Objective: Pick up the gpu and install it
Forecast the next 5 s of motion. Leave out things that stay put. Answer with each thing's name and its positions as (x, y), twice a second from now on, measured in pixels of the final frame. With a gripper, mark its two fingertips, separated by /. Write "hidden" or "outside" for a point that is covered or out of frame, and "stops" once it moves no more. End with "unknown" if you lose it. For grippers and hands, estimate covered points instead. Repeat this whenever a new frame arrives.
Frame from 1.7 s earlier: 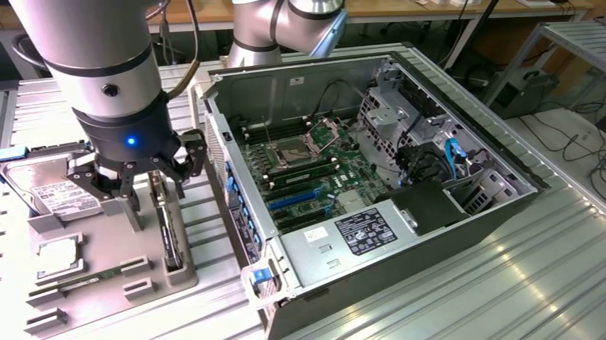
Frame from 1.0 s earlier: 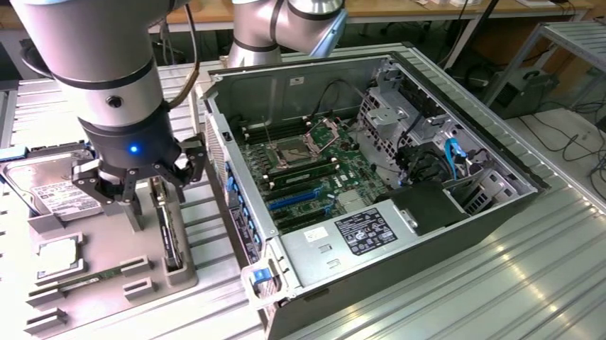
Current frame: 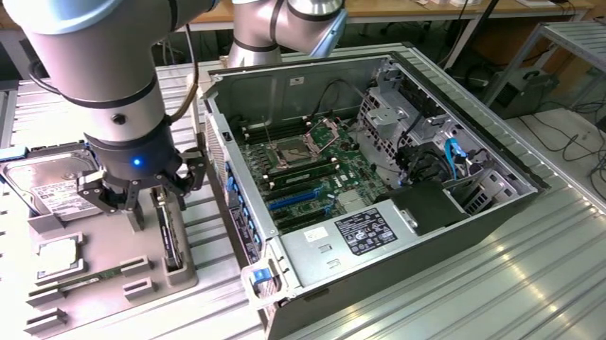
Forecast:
gripper: (181, 207)/(143, 218) (181, 212)/(144, 223) (182, 216)/(146, 227) (183, 221)/(148, 231) (184, 225)/(149, 235) (181, 227)/(153, 235) (180, 228)/(155, 235) (175, 230)/(161, 234) stops

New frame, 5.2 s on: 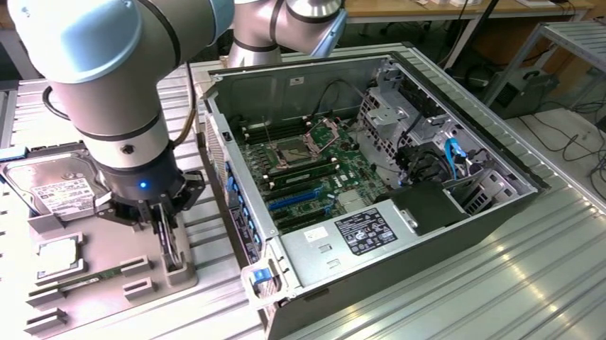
graphics card: (163, 219) (161, 215) (160, 213) (159, 210) (158, 207) (158, 204) (156, 201) (155, 197) (153, 193) (151, 189) (148, 183)
gripper: (172, 225)/(160, 229) (171, 222)/(158, 226) (170, 219)/(157, 223) (169, 216)/(156, 220) (168, 213)/(155, 217) (168, 210)/(154, 214) (166, 207)/(152, 211) (165, 203)/(151, 207) (164, 200)/(150, 203) (162, 194)/(148, 198) (161, 189)/(146, 193)

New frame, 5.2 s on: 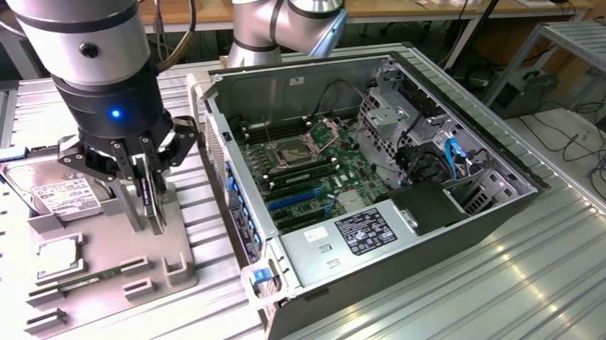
graphics card: (148, 181) (146, 176) (144, 172) (142, 166) (140, 160) (137, 153) (134, 147) (132, 141) (131, 136) stops
gripper: (160, 187)/(145, 191) (158, 182)/(143, 186) (157, 178)/(141, 182) (156, 173)/(139, 177) (153, 166)/(136, 169) (151, 159)/(134, 163) (149, 152)/(131, 156) (147, 146)/(129, 150) (144, 137)/(125, 141) stops

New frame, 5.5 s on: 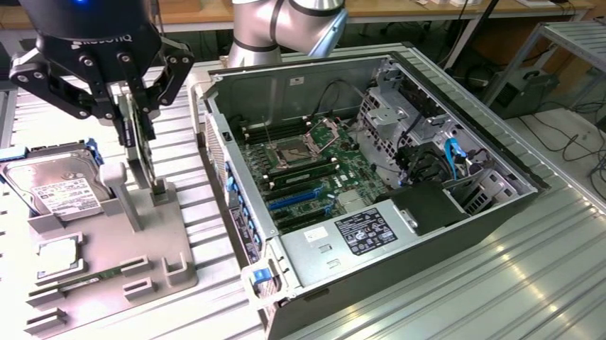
graphics card: (133, 130) (140, 129) (147, 128) (155, 126) (162, 125) (170, 124) (179, 123) (188, 122) (197, 120) (207, 119) (217, 118)
gripper: (148, 136)/(129, 139) (155, 134)/(136, 138) (161, 133)/(143, 137) (167, 132)/(149, 136) (174, 131)/(156, 134) (180, 130)/(163, 133) (188, 128)/(171, 132) (196, 127)/(179, 130) (206, 125)/(190, 128) (213, 124)/(197, 127) (224, 122)/(208, 125)

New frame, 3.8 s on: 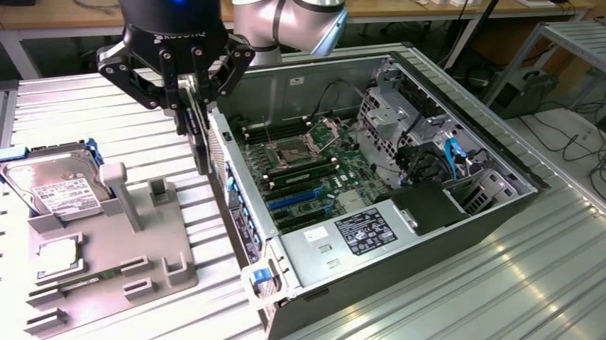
graphics card: (193, 121) (203, 120) (213, 118) (222, 117) (230, 116) (236, 115) (242, 114) (249, 113) (255, 112) (260, 111) (265, 111)
gripper: (202, 126)/(185, 129) (210, 124)/(194, 128) (220, 123)/(204, 126) (230, 121)/(214, 124) (236, 120)/(220, 123) (241, 119)/(226, 122) (245, 118)/(230, 121) (252, 117)/(237, 120) (257, 116)/(243, 119) (262, 115)/(248, 118) (266, 114)/(252, 117)

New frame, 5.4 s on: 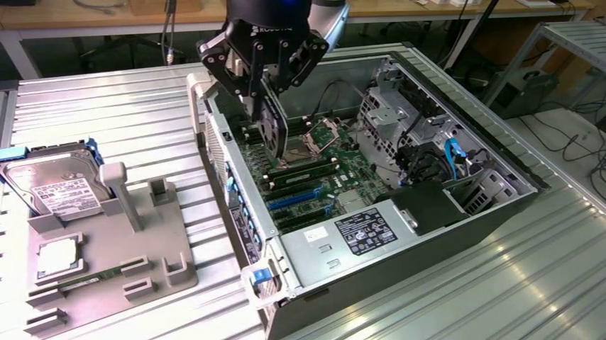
graphics card: (269, 110) (275, 110) (282, 108) (289, 107) (301, 105) (313, 103) (330, 101) (342, 99) (351, 98) (359, 97) (367, 96)
gripper: (269, 114)/(255, 116) (274, 113)/(260, 115) (279, 112)/(265, 114) (287, 110)/(274, 113) (300, 108)/(287, 111) (309, 107)/(296, 109) (324, 104)/(312, 107) (335, 102)/(323, 105) (345, 101)/(333, 103) (353, 99)/(342, 101) (361, 98)/(350, 100)

